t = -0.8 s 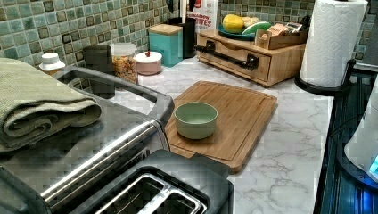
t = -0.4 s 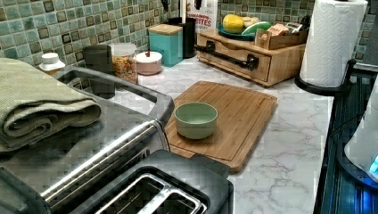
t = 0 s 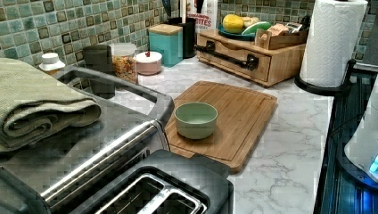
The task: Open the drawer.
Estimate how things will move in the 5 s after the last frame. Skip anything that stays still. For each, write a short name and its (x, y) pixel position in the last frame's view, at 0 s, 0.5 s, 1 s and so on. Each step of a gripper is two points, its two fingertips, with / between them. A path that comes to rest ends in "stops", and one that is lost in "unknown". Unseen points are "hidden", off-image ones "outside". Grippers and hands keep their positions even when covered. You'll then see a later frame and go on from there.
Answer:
wooden drawer with black handle: (248, 56) (248, 56) (248, 56) (248, 56) (248, 56) (248, 56) (248, 56) (248, 56) (248, 56) (246, 56) (238, 59)
black robot gripper: (169, 17)/(199, 13) (177, 26)/(202, 21) (189, 36)/(211, 30) (204, 46)/(222, 38) (209, 52)/(226, 42) (207, 57)/(226, 48) (206, 59)/(223, 50) (208, 67)/(225, 58) (207, 72)/(224, 62) (203, 72)/(221, 64) (193, 75)/(213, 67)

